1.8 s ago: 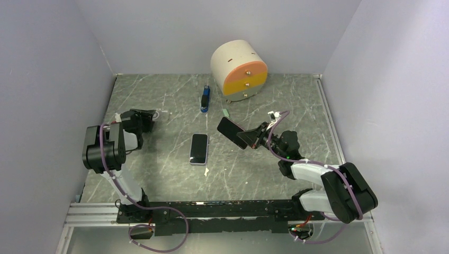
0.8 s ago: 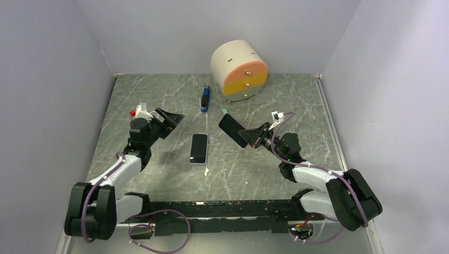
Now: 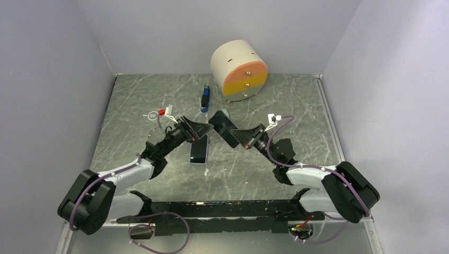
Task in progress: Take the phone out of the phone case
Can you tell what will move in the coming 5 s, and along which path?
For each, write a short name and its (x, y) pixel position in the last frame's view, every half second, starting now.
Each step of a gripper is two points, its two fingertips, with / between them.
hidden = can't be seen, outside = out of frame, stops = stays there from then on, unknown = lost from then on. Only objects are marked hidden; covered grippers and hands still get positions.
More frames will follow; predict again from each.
bare black phone: (224, 129) (222, 126) (222, 124) (212, 122) (202, 119) (190, 117) (165, 122) (154, 132) (152, 133) stops
robot's left gripper: (207, 127)/(213, 125) (213, 123)/(217, 124) (219, 120)/(219, 121) (221, 123)/(221, 123) (215, 122)/(215, 122) (190, 117)/(190, 116) (164, 122)/(164, 122) (151, 132)/(151, 132) (149, 136)/(149, 132) (146, 135)/(146, 126) (144, 137)/(144, 124)
robot's right gripper: (231, 129)/(231, 129) (228, 126)/(229, 126) (228, 126)/(228, 125) (229, 125)/(229, 125) (234, 126)/(236, 123) (242, 127)/(252, 122) (257, 129)/(273, 129) (260, 129)/(276, 130) (258, 130)/(275, 131) stops

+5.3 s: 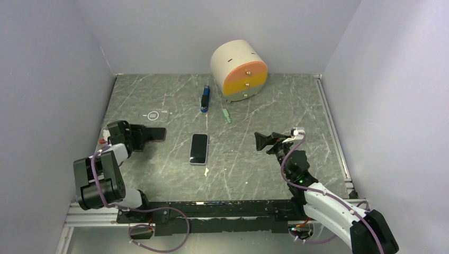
phone in lavender case: (199, 149) (199, 149) (199, 149) (199, 149) (199, 149) (199, 149) (199, 149) (200, 149) (202, 150) (207, 146) (211, 143)
robot's left gripper: (144, 142)/(144, 127) (145, 140)/(146, 125) (147, 137)/(147, 122) (147, 138)/(150, 123) (170, 136)/(184, 126) (189, 142)/(207, 142) (190, 143)/(208, 145) (192, 144)/(208, 146) (196, 146)/(210, 147) (202, 142)/(216, 139) (206, 140)/(218, 135)
robot's right gripper: (256, 132)/(273, 132) (256, 132)/(273, 132) (256, 132)/(272, 132) (253, 132)/(270, 132) (253, 129)/(269, 130) (250, 131)/(266, 132) (250, 132)/(267, 132) (249, 133)/(266, 133) (235, 139)/(252, 137) (219, 148)/(234, 144) (213, 148)/(222, 144)

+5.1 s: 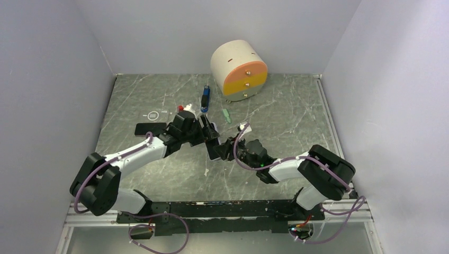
phone in lavender case: (213, 142) (215, 136) (220, 131) (218, 135) (215, 135) (212, 131) (209, 124) (206, 119) (205, 118) (206, 118) (208, 117)
robot's left gripper: (206, 139)/(218, 135) (205, 135)/(217, 131) (196, 126)/(207, 129) (207, 125)/(213, 131) (213, 131)/(213, 132) (208, 127)/(208, 128) (204, 120)/(204, 120) (202, 117)/(202, 117) (197, 114)/(197, 114) (200, 114)/(200, 114) (201, 115)/(201, 115)
robot's right gripper: (214, 147)/(219, 144) (217, 143)/(218, 142) (228, 134)/(229, 133) (224, 139)/(224, 138) (223, 140)/(223, 139) (222, 139)/(227, 125) (224, 139)/(229, 124) (222, 136)/(227, 122) (222, 141)/(227, 128) (217, 139)/(219, 127) (217, 136)/(218, 132)

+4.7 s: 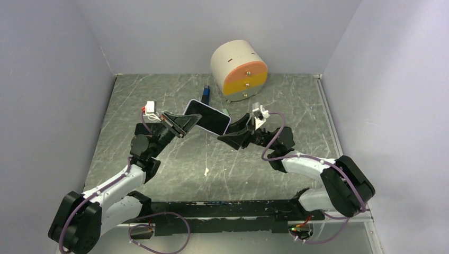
phone in lavender case: (207, 117) (209, 116) (211, 118) (209, 116) (209, 118) (209, 119) (210, 119) (209, 122) (207, 127) (204, 132) (204, 134)
robot's left gripper: (201, 114)/(201, 114) (202, 113)/(203, 113) (206, 113)/(206, 113) (204, 112)/(204, 112) (203, 114)/(203, 114) (204, 115)/(204, 115) (204, 114)/(204, 114) (204, 116)/(204, 116) (202, 122)/(203, 123) (202, 127)/(202, 128) (201, 129)/(201, 129)
robot's right gripper: (217, 137)/(218, 130) (218, 136)/(218, 132) (218, 139)/(218, 139) (217, 145)/(218, 133) (216, 140)/(217, 132) (216, 141)/(216, 137) (216, 140)/(216, 137) (220, 143)/(221, 136) (218, 146)/(219, 134) (216, 150)/(215, 142) (216, 152)/(214, 145)

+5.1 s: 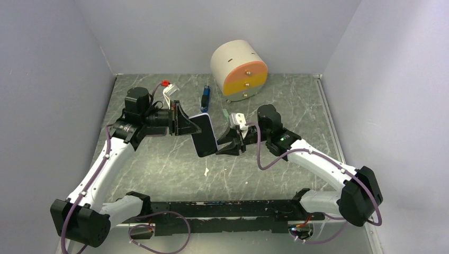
robot's right gripper: (216, 153)/(214, 145) (215, 156)/(213, 147) (215, 154)/(214, 149) (215, 155)/(213, 151) (214, 154)/(213, 150) (213, 151)/(212, 147) (213, 153)/(211, 146) (215, 154)/(213, 149) (215, 152)/(213, 147) (215, 147)/(214, 144) (216, 143)/(216, 139)

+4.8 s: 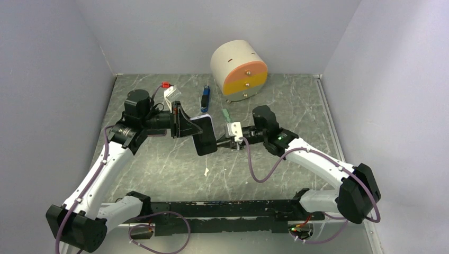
phone in lavender case: (203, 135) (203, 129) (195, 126) (195, 119) (196, 115) (197, 113) (198, 112) (198, 113) (200, 113) (204, 114) (205, 112)
robot's left gripper: (203, 129)/(203, 130) (199, 124)/(200, 125) (190, 121)/(191, 122) (189, 114)/(190, 114) (191, 111)/(192, 111) (191, 110)/(192, 110) (191, 108)/(191, 108) (192, 111)/(192, 111) (196, 111)/(196, 111) (199, 113)/(199, 113) (202, 123)/(206, 126)
robot's right gripper: (215, 145)/(215, 142) (219, 140)/(222, 129) (221, 129)/(229, 119) (215, 129)/(218, 126) (213, 128)/(215, 126) (213, 127)/(215, 124) (214, 125)/(215, 122) (213, 125)/(213, 123) (211, 122)/(211, 120) stops

